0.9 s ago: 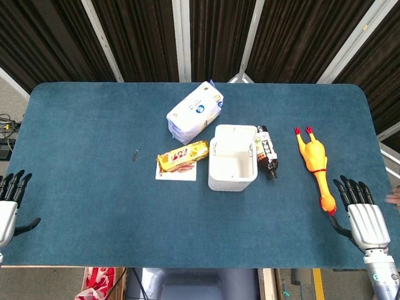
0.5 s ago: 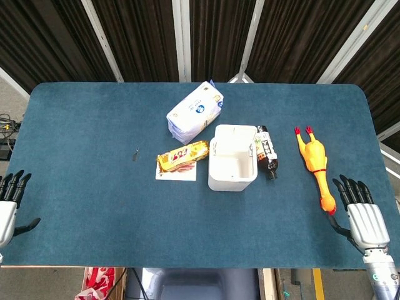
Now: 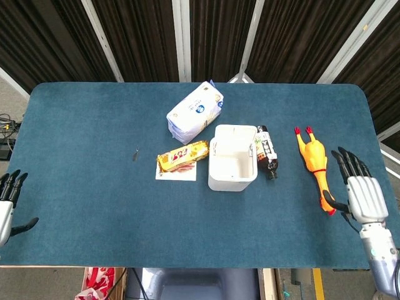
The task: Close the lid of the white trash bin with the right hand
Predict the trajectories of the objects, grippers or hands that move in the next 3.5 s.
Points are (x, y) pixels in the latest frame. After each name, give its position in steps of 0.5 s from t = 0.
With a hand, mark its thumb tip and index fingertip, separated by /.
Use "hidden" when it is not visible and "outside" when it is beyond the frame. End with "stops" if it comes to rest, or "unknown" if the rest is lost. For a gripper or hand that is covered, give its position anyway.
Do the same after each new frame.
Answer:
white trash bin lid: (234, 138) (234, 138) (234, 138) (233, 143) (233, 152) (233, 157) stops
right robot hand: (324, 191)/(333, 151) (311, 137)/(306, 112) (277, 135)/(268, 116) (255, 144)/(243, 128) (248, 166)/(233, 152) (250, 182)/(235, 169) (250, 187)/(235, 172) (261, 169)/(249, 154)

